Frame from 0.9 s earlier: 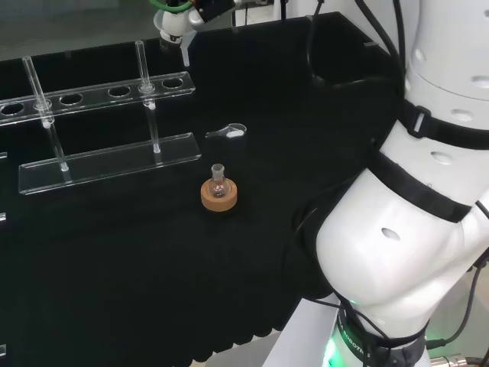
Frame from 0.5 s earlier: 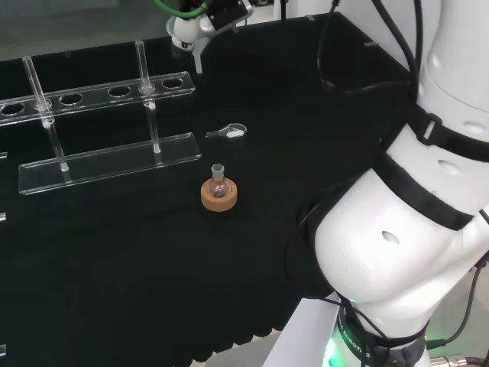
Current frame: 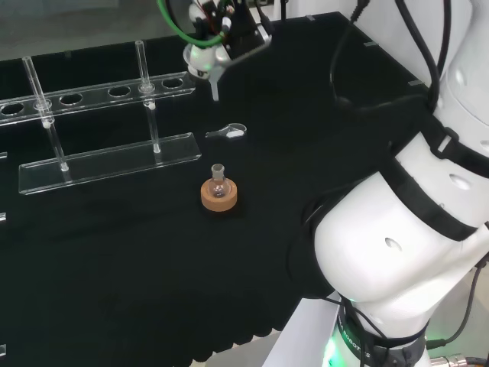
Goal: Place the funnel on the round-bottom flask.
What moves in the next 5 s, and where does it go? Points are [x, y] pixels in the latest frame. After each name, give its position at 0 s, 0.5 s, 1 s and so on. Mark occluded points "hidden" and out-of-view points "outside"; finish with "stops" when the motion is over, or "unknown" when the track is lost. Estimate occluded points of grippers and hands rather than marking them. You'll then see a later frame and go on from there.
translucent plastic funnel: [206, 70] [219, 100] [219, 120] [218, 133] [217, 135] [216, 138] [213, 141] [211, 145] [212, 147] [213, 151] [214, 158]
robot's hand: [211, 59] [223, 90] [223, 112] [221, 128] [218, 130] [219, 131] [215, 133] [212, 139] [214, 140] [214, 143] [215, 151]

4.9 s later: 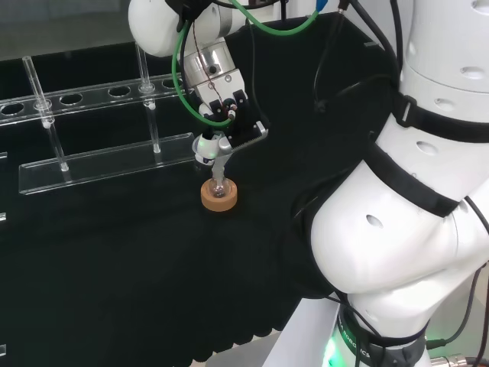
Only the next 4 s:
robot's hand: [215, 151] [213, 153] [211, 149] [202, 148] [204, 148] [207, 150] [209, 150] [210, 146] [200, 128]

